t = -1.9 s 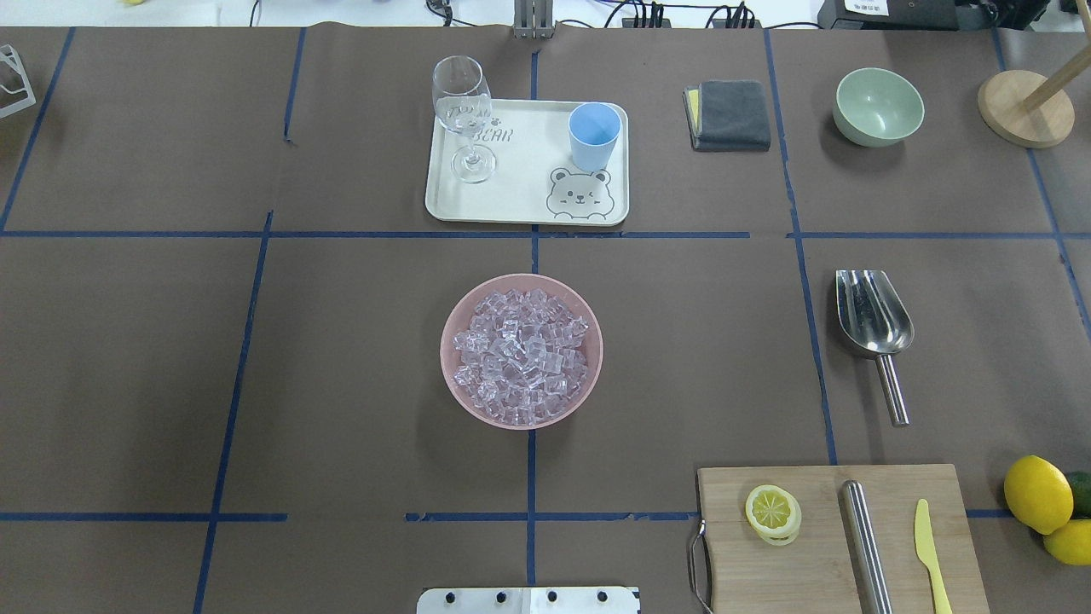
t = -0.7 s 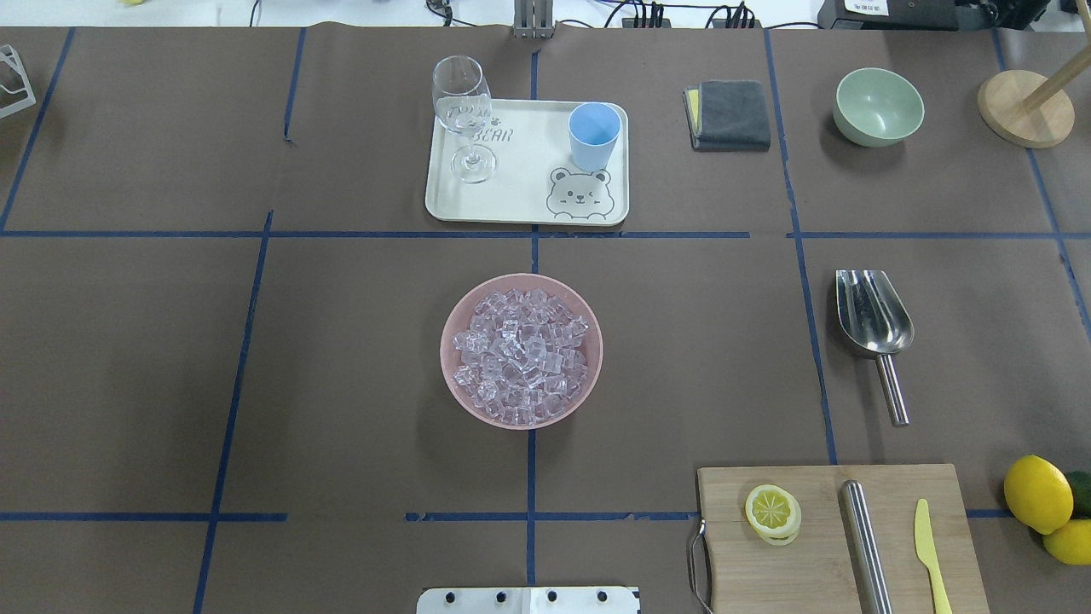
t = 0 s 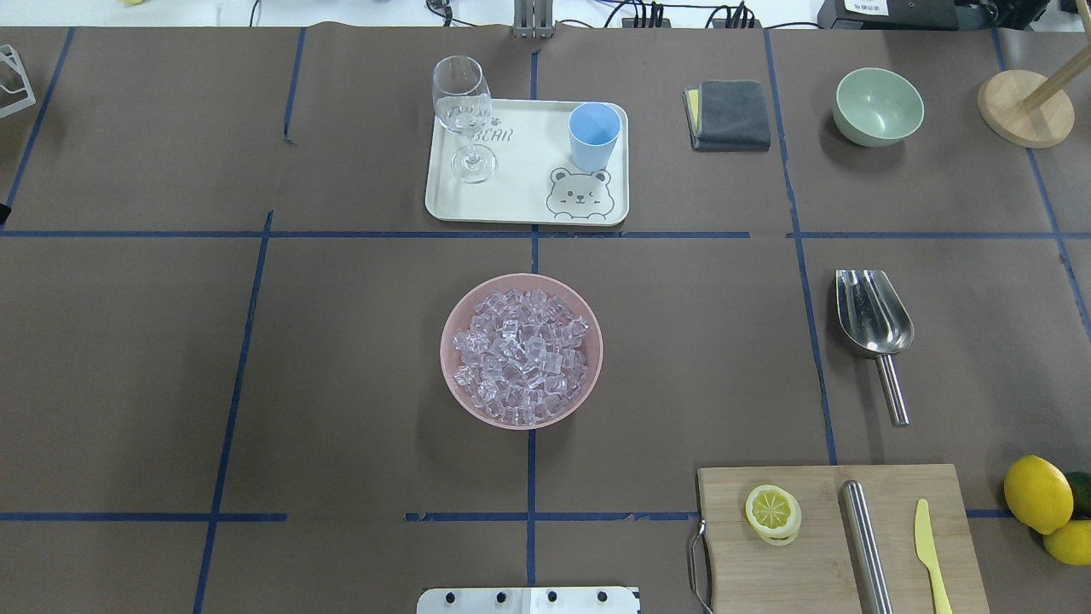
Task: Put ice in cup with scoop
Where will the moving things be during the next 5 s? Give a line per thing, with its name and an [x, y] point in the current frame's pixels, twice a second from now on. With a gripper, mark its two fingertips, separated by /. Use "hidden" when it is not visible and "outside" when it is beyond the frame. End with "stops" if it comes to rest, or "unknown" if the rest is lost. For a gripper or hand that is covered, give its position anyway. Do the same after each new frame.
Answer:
metal scoop: [876, 326] [876, 326] [876, 326] [876, 326] [876, 326] [876, 326] [876, 326] [874, 325] [867, 316] [849, 295] [778, 297]
robot's left gripper: outside/[11, 221] [146, 221]/[177, 259] [271, 257]/[290, 306] [354, 294]/[363, 350] [380, 305]/[389, 362] [389, 308]/[397, 366] [391, 313]/[399, 371] [391, 316]/[399, 374] [391, 316]/[400, 374] [405, 337]/[412, 396] [430, 351]/[431, 413]
robot's right gripper: outside [1056, 270]/outside [974, 305]/[1029, 300] [902, 349]/[963, 351] [857, 400]/[924, 401] [860, 402]/[927, 402] [852, 410]/[917, 409] [859, 408]/[891, 407] [867, 401]/[883, 400] [864, 381]/[880, 378] [847, 386]/[862, 380]

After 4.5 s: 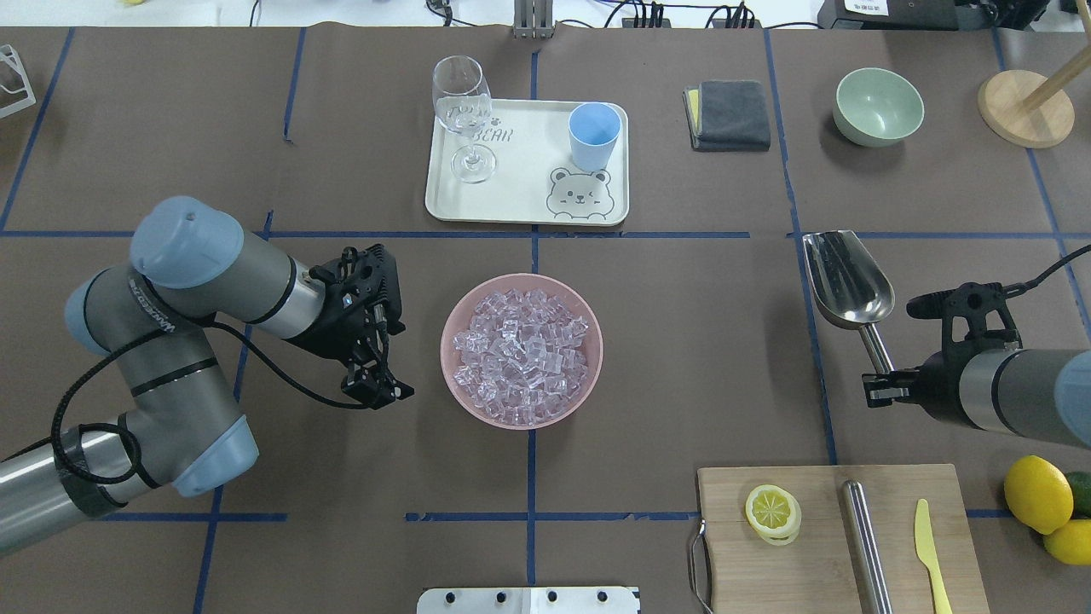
metal scoop: [852, 295] [782, 297] [712, 298] [659, 309] [622, 324] [613, 327] [612, 324] hidden hidden hidden hidden
robot's left gripper: [403, 334]/[410, 393] [430, 351]/[431, 412] [433, 350]/[427, 412] [430, 341]/[424, 403] [432, 340]/[426, 402] [433, 339]/[427, 401] [432, 340]/[428, 401] [438, 339]/[438, 399] [445, 336]/[446, 396] stops
robot's right gripper: [865, 381]/[881, 379] [850, 385]/[865, 380] [783, 389]/[797, 380] [707, 388]/[722, 376] [711, 390]/[722, 375] [715, 364]/[723, 346] [706, 341]/[712, 321] [698, 346]/[701, 326] [691, 358]/[694, 338] [687, 377]/[688, 357] [681, 383]/[682, 364]

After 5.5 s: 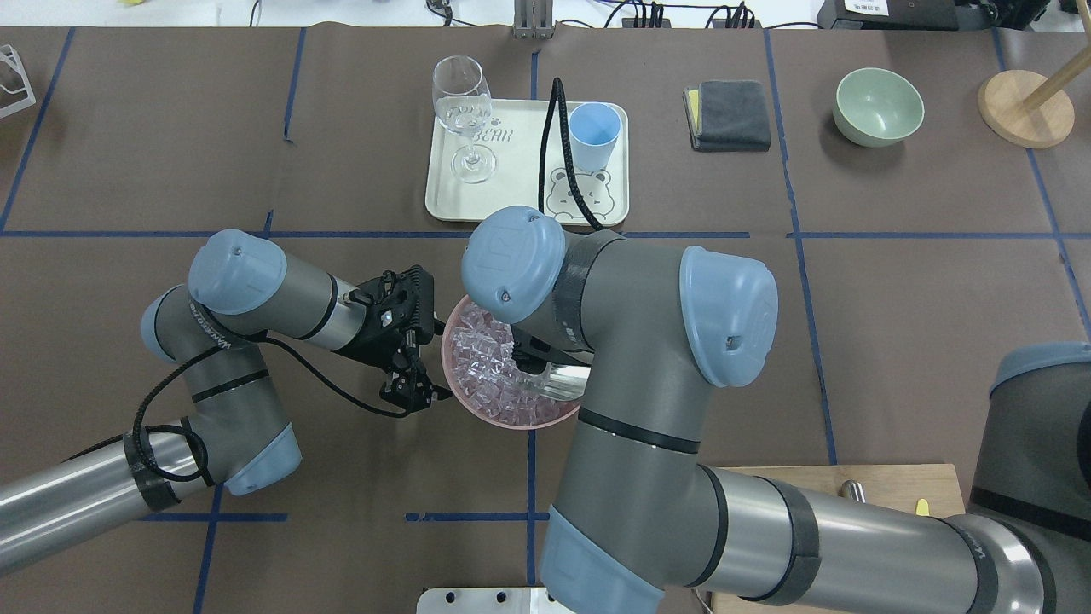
metal scoop: [569, 380] [578, 373] [575, 368] [571, 361] [569, 357] [571, 352] [570, 347] [567, 336] [561, 325] [602, 269] [639, 206]
robot's left gripper: [448, 335]/[449, 395] [451, 334]/[451, 394] [454, 333]/[454, 393] [455, 332]/[455, 392] [453, 330]/[454, 390] [451, 323]/[451, 383] [449, 318]/[450, 379] [448, 315]/[448, 375] stops
robot's right gripper: [677, 386]/[680, 368] [682, 393]/[685, 376] [672, 399]/[676, 383] [666, 400]/[671, 385] [662, 401]/[667, 386] [660, 402]/[665, 388] [657, 404]/[662, 389] [651, 399]/[657, 385] [653, 394]/[660, 379] [678, 375]/[689, 362] [705, 291]/[718, 281]

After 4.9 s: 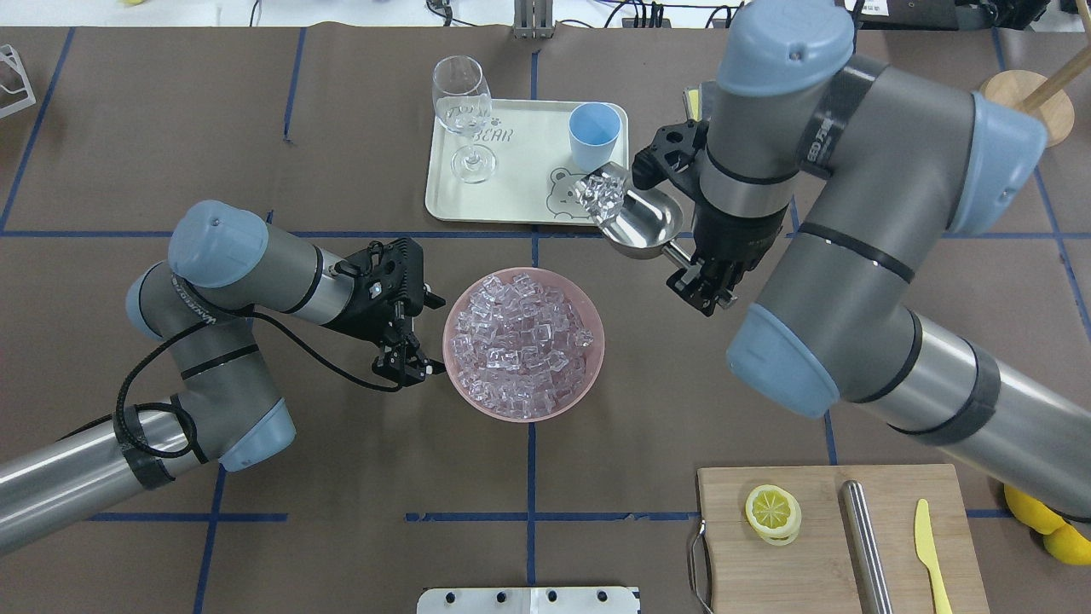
metal scoop: [638, 220] [643, 148] [648, 135] [638, 131] hidden hidden hidden hidden [725, 160] [810, 199] [868, 236]
robot's left gripper: [443, 308]/[444, 369] [442, 307]/[443, 368] [441, 308]/[443, 368] [439, 309]/[440, 369] [438, 311]/[440, 371] [438, 312]/[440, 372] [439, 313]/[440, 373] [439, 313]/[440, 373] [437, 310]/[440, 369] [432, 297]/[435, 357] [398, 275]/[404, 335]
robot's right gripper: [703, 309]/[716, 299] [699, 226]/[712, 217] [706, 210]/[719, 201] [710, 201]/[722, 191] [719, 204]/[730, 193] [726, 202]/[737, 190] [726, 193]/[737, 181] [723, 192]/[735, 180] [762, 249]/[778, 244] [826, 298]/[845, 297] [874, 338]/[892, 338]

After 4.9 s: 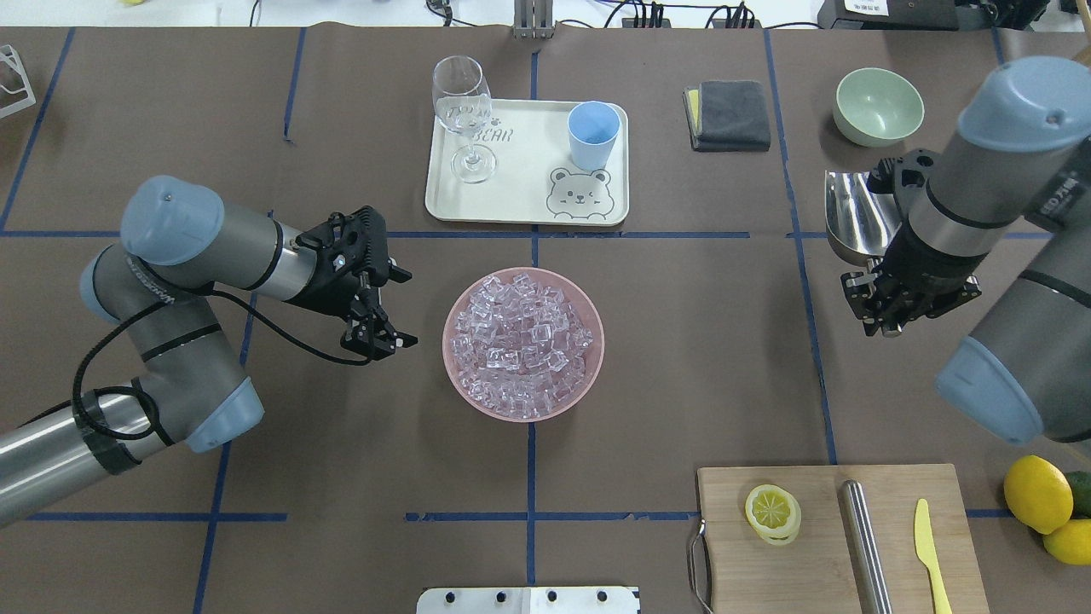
metal scoop: [864, 229] [880, 270] [871, 304] [866, 313] stops
robot's left gripper: [410, 281]/[415, 340] [336, 245]/[349, 301] [215, 228]/[239, 279] [144, 194]/[178, 241] [102, 166]/[142, 212] [71, 157]/[115, 202] outside/[11, 180] outside outside outside outside
robot's right gripper: [867, 331]/[885, 330] [878, 371]/[894, 371] [869, 401]/[885, 401] [868, 407]/[884, 407] [867, 408]/[884, 408] [846, 406]/[907, 404] [871, 356]/[940, 357] [962, 287]/[1034, 291] [1077, 260]/outside outside outside

